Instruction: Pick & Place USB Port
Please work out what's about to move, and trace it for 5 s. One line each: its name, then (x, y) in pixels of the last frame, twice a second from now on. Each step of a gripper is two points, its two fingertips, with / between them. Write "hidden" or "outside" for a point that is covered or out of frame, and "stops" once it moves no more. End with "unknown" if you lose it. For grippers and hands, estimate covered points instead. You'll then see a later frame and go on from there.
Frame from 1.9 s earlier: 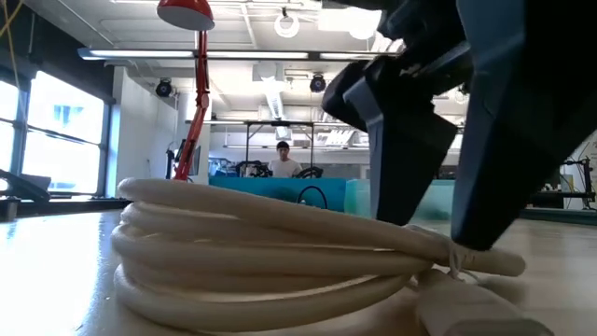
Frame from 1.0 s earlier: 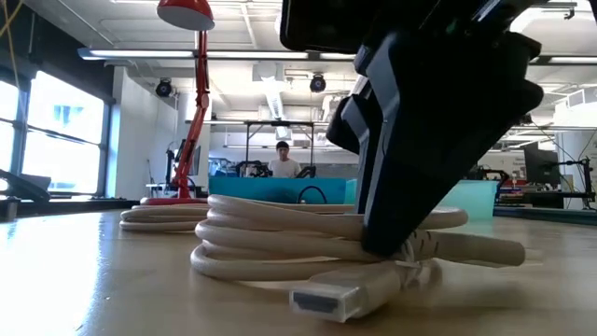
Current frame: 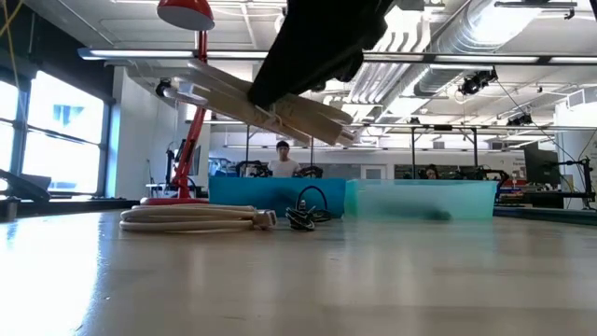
robot's right gripper: (260, 104)/(261, 106) (304, 47)/(303, 50) outside outside outside outside outside outside outside outside outside

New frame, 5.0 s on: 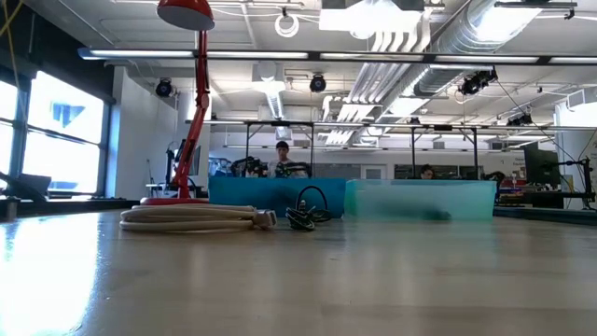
coiled white cable: hidden hidden (283, 136) (284, 161) (283, 180) (283, 189) stops
bundled black cable: (309, 212) (309, 212) (309, 212) (309, 212) (309, 212) (309, 212) (309, 212) (309, 212) (315, 211) (320, 211) (342, 134)
robot's left gripper: outside (284, 34)/(283, 38) (278, 91)/(277, 94) (281, 153)/(280, 156) (278, 140)/(272, 158) (261, 68)/(252, 85) (268, 64)/(266, 51) (283, 167)/(296, 153) (302, 206)/(323, 196) (300, 239)/(318, 236) (333, 215)/(334, 214)
robot's right gripper: outside outside outside outside outside outside outside (479, 24)/(478, 25) (519, 5)/(517, 7) outside outside

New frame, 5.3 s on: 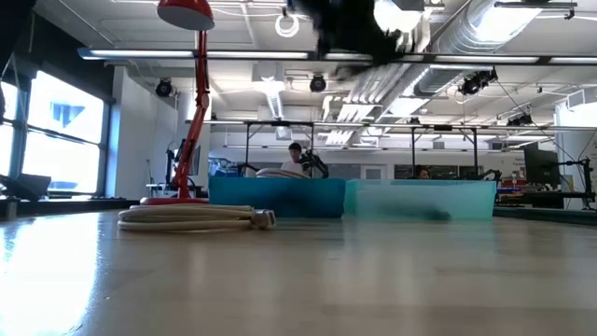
bundled black cable: (362, 58) hidden hidden hidden hidden hidden hidden hidden hidden (434, 22) (427, 63)
robot's left gripper: (388, 69)/(389, 67) outside outside outside outside outside outside outside outside (278, 4)/(264, 6) (285, 47)/(266, 53)
robot's right gripper: outside outside outside outside outside outside outside outside outside outside (424, 68)/(425, 68)

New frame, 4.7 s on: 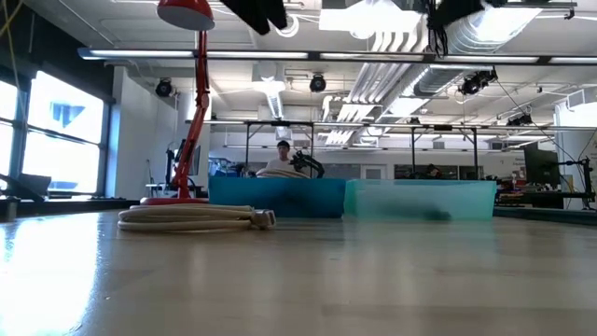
bundled black cable: (434, 22) (422, 84) (412, 133) (412, 173) (410, 197) stops
coiled white cable: (195, 218) (195, 218) (195, 218) (195, 218) (195, 218) (195, 218) (195, 218) (195, 218) (195, 218) (198, 218) (210, 217)
robot's left gripper: (281, 28)/(264, 32) (286, 49)/(267, 55) (288, 47)/(271, 54) (290, 46)/(273, 52) (289, 47)/(272, 53) (231, 67)/(202, 68) (190, 49)/(147, 50) (171, 50)/(119, 50) (173, 128)/(120, 124) (174, 214)/(133, 212) (162, 240)/(153, 240)
robot's right gripper: (428, 20)/(429, 20) (418, 98)/(419, 99) (414, 135)/(415, 136) (423, 176)/(425, 176) (413, 182)/(422, 183) (389, 141)/(396, 147) (393, 66)/(388, 82) (430, 25)/(412, 46) (458, 2)/(434, 29) (484, 38)/(453, 64) (485, 47)/(455, 71)

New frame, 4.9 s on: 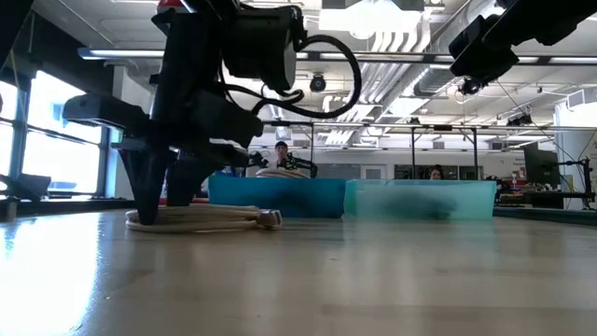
coiled white cable: (201, 218) (244, 209) (278, 162) (298, 88) (303, 25) (299, 15) (293, 55) (292, 102) (294, 150) (292, 169) (293, 168)
robot's left gripper: (167, 239)/(142, 239) (199, 225)/(198, 226) (237, 169)/(236, 169) (264, 100)/(263, 100) (296, 32)/(295, 32) (294, 12)/(294, 12) (285, 63)/(285, 63) (285, 108)/(285, 108) (286, 153)/(286, 153) (285, 178)/(285, 177) (282, 150)/(279, 147)
robot's right gripper: (485, 47)/(455, 71) (486, 42)/(455, 67) (524, 21)/(480, 50) outside/(517, 28) outside/(537, 11) outside/(541, 9) outside/(539, 10) outside/(539, 18) outside/(541, 21) outside/(548, 50) outside/(541, 51)

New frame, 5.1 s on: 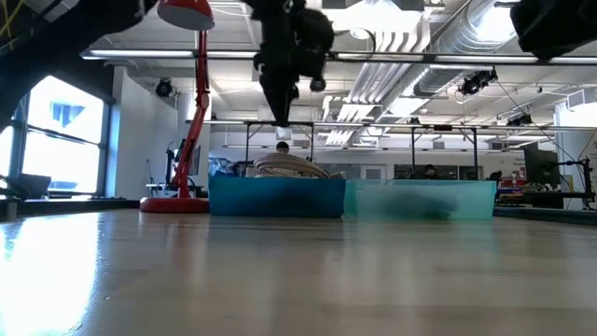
robot's left gripper: (282, 135)/(280, 132) (265, 30)/(263, 30) outside outside (112, 24)/(112, 24) (119, 27)/(119, 27) (124, 55)/(124, 55) (130, 99)/(130, 99) (132, 98)/(132, 98) (137, 99)/(137, 99) (131, 94)/(131, 94)
robot's right gripper: (594, 18)/(531, 47) outside outside outside outside (513, 4)/(513, 4) (513, 37)/(513, 37) (505, 54)/(505, 54) (487, 65)/(487, 65) (475, 77)/(475, 77) (466, 83)/(466, 83)

